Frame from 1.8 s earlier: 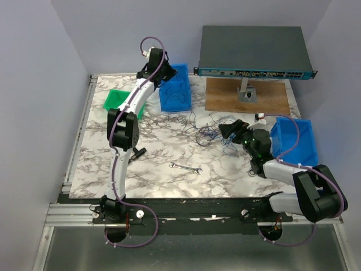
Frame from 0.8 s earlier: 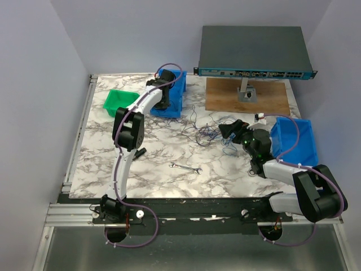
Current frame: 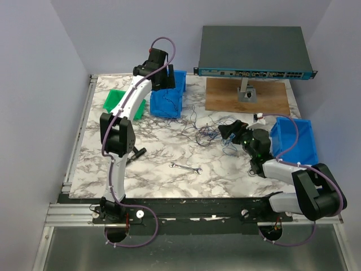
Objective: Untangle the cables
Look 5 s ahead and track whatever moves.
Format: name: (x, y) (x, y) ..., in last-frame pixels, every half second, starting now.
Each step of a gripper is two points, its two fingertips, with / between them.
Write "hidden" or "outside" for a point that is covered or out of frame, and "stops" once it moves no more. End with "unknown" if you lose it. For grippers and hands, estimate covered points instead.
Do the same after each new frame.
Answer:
thin black cable: (170, 107) (170, 107) (170, 107) (170, 107) (170, 107) (170, 107) (170, 107) (169, 101) (169, 102) (169, 101) (169, 99)
robot's left gripper: (158, 89)/(172, 87) (160, 108)/(169, 107) (165, 111)/(171, 110) (165, 110)/(165, 110) (160, 106)/(169, 104) (164, 98)/(173, 96) (168, 102)/(169, 102) (163, 83)/(163, 83) (168, 88)/(170, 87) (160, 90)/(177, 86) (177, 125)/(194, 128)
robot's right gripper: (220, 126)/(232, 129) (218, 126)/(230, 129) (218, 126)/(230, 129) (218, 126)/(230, 129) (218, 126)/(230, 129) (218, 126)/(230, 129) (218, 126)/(230, 129) (218, 126)/(230, 129) (218, 126)/(230, 129) (206, 129)/(219, 128) (211, 125)/(226, 127)

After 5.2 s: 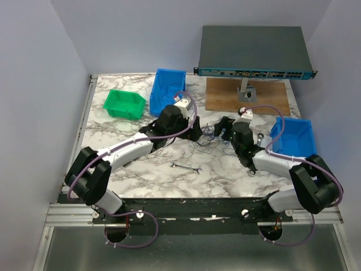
thin blue cable: (226, 140) (226, 138) (226, 137) (227, 136) (227, 135) (227, 135) (227, 135) (227, 135) (226, 134) (225, 131) (211, 106)
tangle of thin cables: (209, 135) (212, 135) (212, 135) (213, 135) (213, 135) (213, 135) (213, 135) (213, 135) (212, 135) (212, 133) (204, 128)
robot's left gripper: (185, 127)/(201, 132) (192, 127)/(207, 133) (193, 125)/(208, 131) (194, 126)/(209, 132) (194, 126)/(209, 132) (193, 125)/(209, 131) (192, 126)/(208, 132) (192, 126)/(208, 132) (192, 126)/(208, 132) (193, 126)/(208, 132) (196, 127)/(209, 136)
robot's right gripper: (216, 125)/(230, 127) (230, 129)/(240, 135) (232, 127)/(242, 134) (231, 130)/(242, 136) (233, 144)/(244, 150) (231, 149)/(231, 149) (221, 131)/(235, 139) (231, 143)/(238, 155) (231, 143)/(233, 153) (226, 127)/(226, 127) (218, 84)/(219, 84)

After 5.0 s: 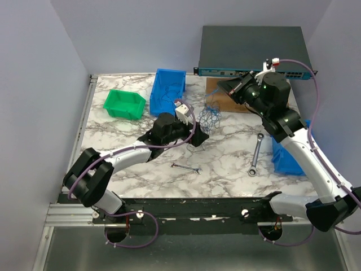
thin blue cable: (211, 106) (216, 84) (223, 60) (231, 46) (241, 57) (252, 69) (204, 85) (191, 101) (190, 120) (193, 138) (192, 140)
tangle of thin cables: (204, 128) (199, 129) (196, 132) (192, 135) (189, 139) (185, 142) (188, 141) stops
robot's left gripper: (196, 127)/(209, 136) (192, 123)/(205, 133) (209, 122)/(217, 128) (202, 131)/(205, 132) (194, 133)/(198, 133) (185, 126)/(194, 129) (181, 122)/(192, 128) (177, 118)/(189, 123) (183, 120)/(183, 120) (184, 120)/(184, 121) (196, 126)/(196, 126)
robot's right gripper: (218, 83)/(218, 84) (208, 95)/(208, 95) (205, 76)/(205, 76) (250, 7)/(250, 7) outside (261, 37)/(261, 38) (207, 61)/(207, 61) (195, 77)/(195, 77) (196, 101)/(196, 101) (204, 140)/(205, 140) (196, 147)/(207, 143)

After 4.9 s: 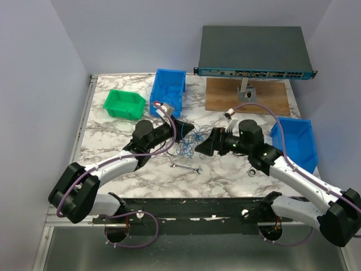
robot's left gripper: (194, 126)/(194, 126) (201, 132)/(201, 132) (203, 133)/(203, 133) (204, 133)/(204, 133) (203, 131)/(203, 131) stops
robot's right gripper: (196, 148)/(206, 147) (196, 151)/(204, 142) (191, 159)/(198, 149) (187, 153)/(191, 149) (194, 147)/(194, 147) (191, 151)/(201, 144) (187, 149)/(193, 145) (186, 145)/(189, 143) (186, 147)/(192, 141) (185, 148)/(191, 142) (183, 146)/(185, 143)

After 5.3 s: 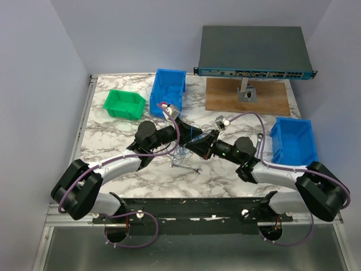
thin blue cable: (190, 141) (207, 139) (242, 128) (264, 133) (283, 140) hidden hidden hidden hidden hidden hidden
robot's left gripper: (202, 130)/(202, 130) (195, 125)/(204, 134) (190, 124)/(200, 133) (190, 124)/(200, 133) (191, 125)/(201, 134) (192, 126)/(201, 135) (191, 126)/(201, 135) (175, 125)/(191, 129) (181, 125)/(193, 126) (191, 134)/(192, 134) (181, 135)/(181, 135)
robot's right gripper: (186, 146)/(186, 145) (201, 143)/(201, 143) (243, 122)/(244, 122) (298, 99)/(298, 99) (305, 130)/(305, 130) (284, 142)/(286, 146) (288, 117)/(299, 135) (219, 122)/(233, 125) (204, 128)/(206, 128) (211, 130)/(212, 130) (229, 126)/(229, 126)

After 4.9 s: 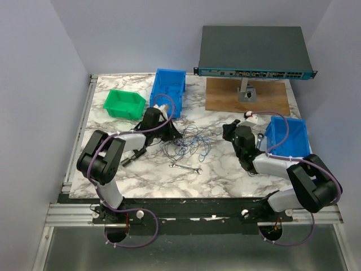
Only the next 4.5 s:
tangle of thin cables: (187, 142) (189, 140) (185, 141) (181, 143) (181, 142) (185, 141) (187, 141) (189, 141) (193, 139) (194, 137)
robot's left gripper: (183, 136)/(183, 136) (169, 127)/(169, 127) (149, 127)/(150, 126) (173, 123)/(173, 123) (179, 123)/(179, 123) (151, 112)/(151, 112) (139, 113)/(139, 113) (158, 113)/(158, 113) (176, 114)/(176, 114) (178, 102)/(178, 102)
robot's right gripper: (225, 125)/(225, 125) (251, 130)/(251, 130) (261, 136)/(261, 137) (207, 129)/(221, 128) (180, 142)/(186, 137) (206, 129)/(207, 129) (214, 127)/(229, 131) (182, 149)/(191, 138) (179, 154)/(186, 142) (181, 151)/(189, 140)

